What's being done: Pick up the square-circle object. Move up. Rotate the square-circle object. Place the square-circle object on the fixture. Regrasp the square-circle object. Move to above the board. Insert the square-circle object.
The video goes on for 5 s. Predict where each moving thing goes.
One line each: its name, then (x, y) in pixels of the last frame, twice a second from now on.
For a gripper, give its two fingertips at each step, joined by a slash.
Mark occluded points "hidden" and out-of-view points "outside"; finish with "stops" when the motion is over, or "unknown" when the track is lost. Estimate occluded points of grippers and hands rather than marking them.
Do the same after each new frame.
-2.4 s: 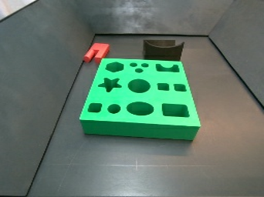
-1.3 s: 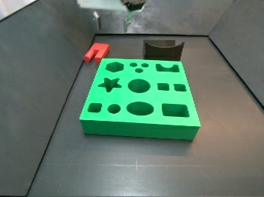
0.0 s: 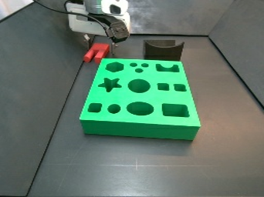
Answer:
red square-circle peg: (97, 52) (98, 53) (98, 51) (99, 52) (104, 40) (110, 29) (111, 24) (109, 24) (107, 23) (107, 22) (107, 21)
gripper: (113, 53)/(92, 50) (107, 52)/(98, 51) (107, 51)/(98, 50) (108, 51)/(99, 50) (107, 42)/(98, 41) (118, 28)/(107, 27) (122, 25)/(112, 23) (121, 26)/(113, 23) (119, 26)/(114, 22) (117, 26)/(116, 22) (115, 26)/(118, 22)

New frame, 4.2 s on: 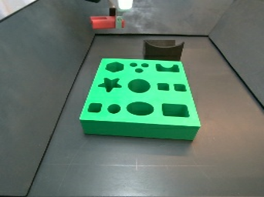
red square-circle peg: (107, 22) (107, 21) (107, 20) (109, 20) (112, 19) (115, 19) (115, 23) (116, 29) (116, 35) (116, 40) (117, 45)
gripper: (118, 26)/(115, 22) (116, 26)/(117, 22) (115, 26)/(118, 22) (113, 26)/(120, 23) (112, 25)/(121, 23) (111, 24)/(122, 24) (111, 24)/(122, 25) (111, 36)/(121, 36) (112, 46)/(122, 46) (107, 48)/(128, 48) (106, 34)/(129, 35)

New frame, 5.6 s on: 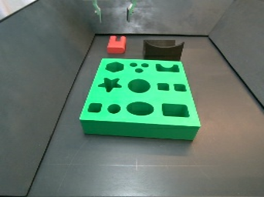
gripper: (104, 22)/(128, 21) (105, 27)/(126, 23) (107, 28)/(124, 22) (111, 29)/(120, 21) (115, 30)/(117, 20) (119, 30)/(113, 21) (123, 29)/(109, 21) (126, 28)/(106, 22) (128, 26)/(104, 24) (128, 27)/(104, 26) (127, 40)/(105, 38)

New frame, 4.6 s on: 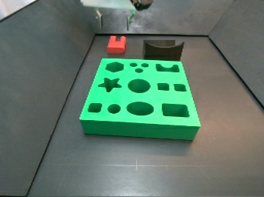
gripper: (127, 29)/(104, 28) (127, 41)/(105, 40) (127, 50)/(106, 49) (128, 51)/(106, 50) (128, 51)/(106, 50) (128, 51)/(106, 50) (128, 51)/(106, 50) (128, 51)/(106, 50) (128, 51)/(106, 50) (128, 51)/(106, 50) (122, 49)/(112, 49)

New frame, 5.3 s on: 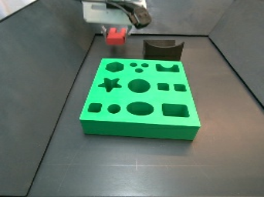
red square-circle peg: (116, 37) (116, 25) (115, 11) (120, 3) (129, 2) (138, 1) (149, 1) (160, 1) (165, 4) (164, 13) (162, 24)
gripper: (122, 43)/(112, 42) (122, 32)/(112, 31) (122, 15)/(111, 15) outside (134, 2)/(122, 3) (148, 5)/(135, 6) (161, 7)/(147, 9) (169, 5)/(156, 6) (175, 5)/(162, 6) (175, 5)/(162, 6) (172, 21)/(160, 21)

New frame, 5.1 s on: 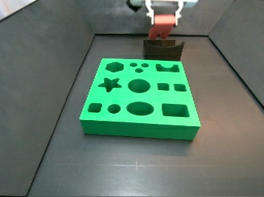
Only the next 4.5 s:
red square-circle peg: (162, 27) (162, 34) (162, 41) (163, 46) stops
gripper: (171, 26)/(159, 26) (171, 43)/(160, 43) (171, 44)/(160, 44) (181, 35)/(155, 34) (185, 14)/(157, 14) (191, 2)/outside (190, 2)/outside (188, 2)/outside outside outside

